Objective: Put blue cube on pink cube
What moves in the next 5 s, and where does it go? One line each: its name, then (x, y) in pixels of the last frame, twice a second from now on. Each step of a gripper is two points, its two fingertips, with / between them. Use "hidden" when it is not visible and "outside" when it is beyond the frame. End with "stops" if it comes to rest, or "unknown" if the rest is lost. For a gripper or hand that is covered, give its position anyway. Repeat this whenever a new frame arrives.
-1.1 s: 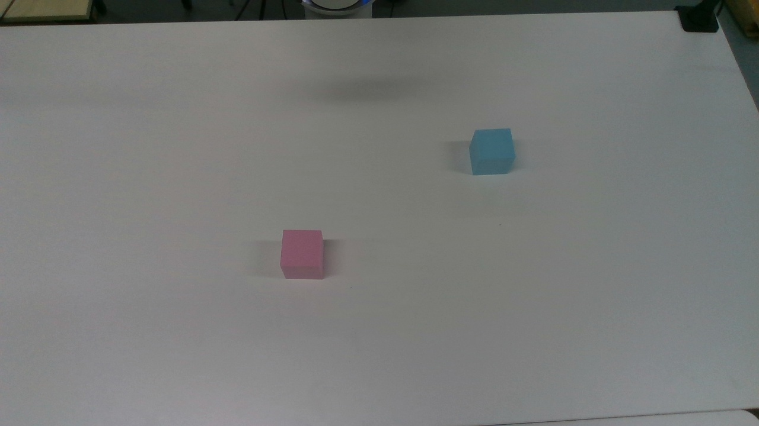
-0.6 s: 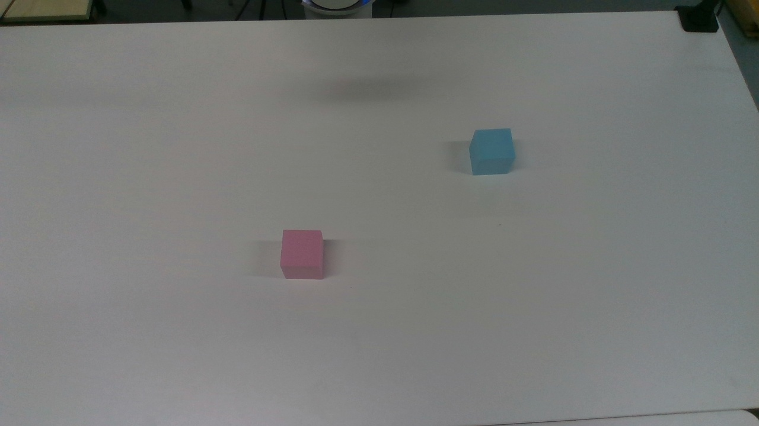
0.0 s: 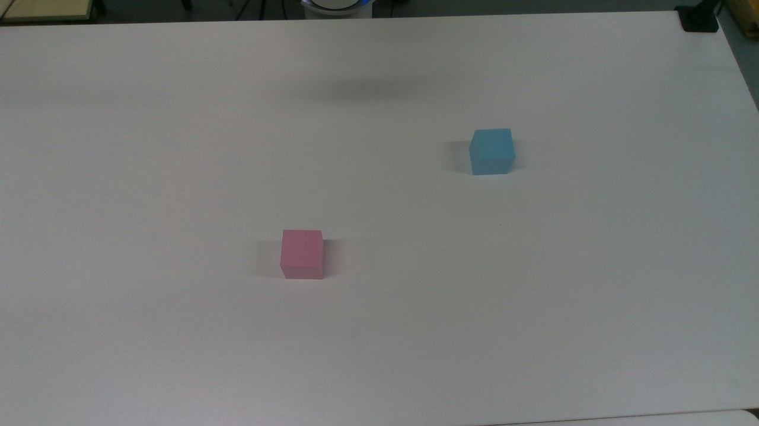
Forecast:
blue cube: (492, 151) (492, 151) (492, 151) (492, 151) (492, 151) (492, 151) (492, 151) (492, 152) (494, 153) (503, 117) (494, 62)
gripper: (228, 0)/(296, 5) (254, 4)/(323, 4) outside (430, 9)/(496, 9) (470, 43)/(533, 44) (476, 111)/(529, 111) (473, 124)/(523, 124) (473, 144)/(521, 143) (481, 149)/(512, 148) (488, 117)/(522, 116) (483, 49)/(524, 48)

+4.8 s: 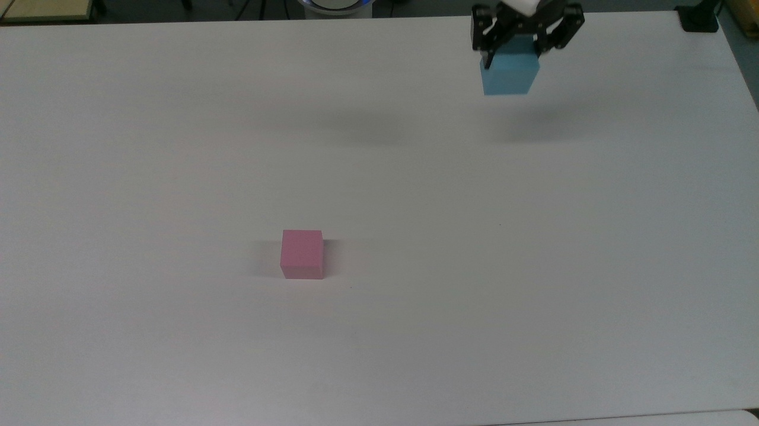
blue cube: (510, 64) (468, 59) (335, 95) (278, 135) (286, 187) (295, 227) (298, 236) stops
gripper: (488, 65)/(527, 64) (438, 65)/(480, 64) (290, 111)/(332, 113) (258, 119)/(300, 121) (270, 196)/(309, 198) (281, 224)/(318, 226) (284, 234)/(320, 237) (281, 231)/(336, 238) (274, 224)/(333, 232) (263, 75)/(332, 83) (274, 18)/(344, 24)

